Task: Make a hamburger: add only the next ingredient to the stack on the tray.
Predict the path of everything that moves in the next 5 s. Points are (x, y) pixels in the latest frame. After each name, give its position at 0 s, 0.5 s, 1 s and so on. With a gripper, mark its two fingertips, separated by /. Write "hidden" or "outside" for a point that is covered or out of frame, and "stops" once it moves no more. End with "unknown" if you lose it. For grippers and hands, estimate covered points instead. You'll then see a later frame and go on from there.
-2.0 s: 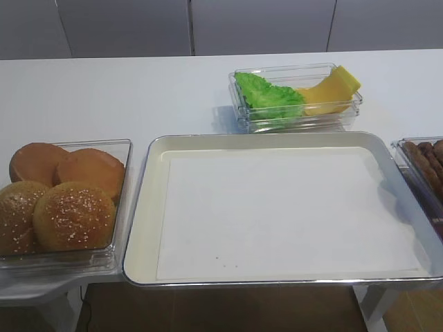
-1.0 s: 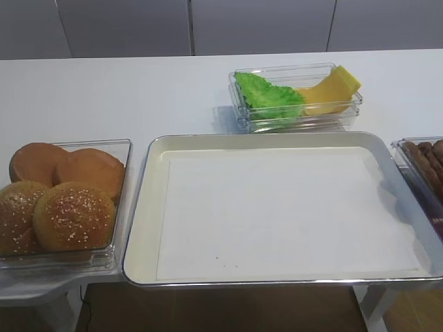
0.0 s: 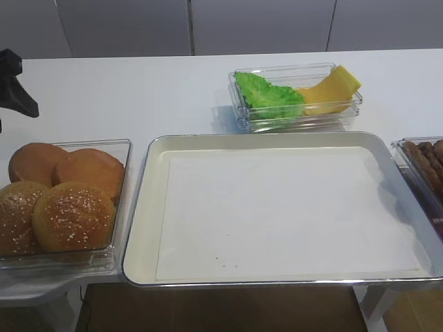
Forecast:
plain bottom bun: (41, 168) (41, 168) (41, 168) (43, 162) (38, 125) (76, 85) (153, 117) (230, 148) (301, 178) (298, 181) (266, 165)
robot's left gripper: (1, 128)/(33, 114) (6, 153)/(35, 138) (20, 169)/(44, 156) (33, 162)/(41, 157) (14, 109)/(22, 106) (61, 65)/(68, 62) (218, 100)/(225, 97) (285, 133)/(291, 128) (283, 165)/(289, 161) (284, 165)/(290, 161) (257, 103)/(264, 101)

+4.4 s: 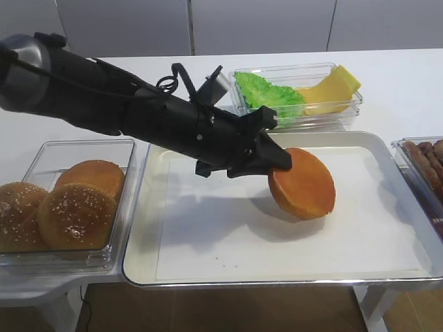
plain bottom bun: (302, 183) (270, 167) (238, 151) (221, 142) (224, 140) (227, 139) hidden hidden hidden hidden hidden
robot's left gripper: (284, 169)/(290, 165) (260, 104)/(267, 101) (231, 133)/(238, 133) (215, 119)/(222, 123) (237, 110)/(244, 117) (252, 133)/(257, 140) (267, 154)/(271, 163) (274, 163)/(278, 171) (282, 169)/(286, 178) (280, 162)/(293, 191) (278, 167)/(297, 203)

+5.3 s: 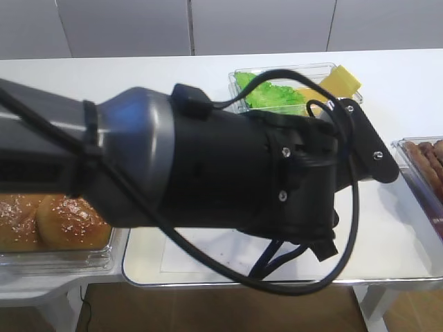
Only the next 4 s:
robot's left gripper: (283, 173)/(305, 211) (251, 149)/(278, 179) (149, 91)/(177, 104) outside/(12, 49) outside outside outside outside outside

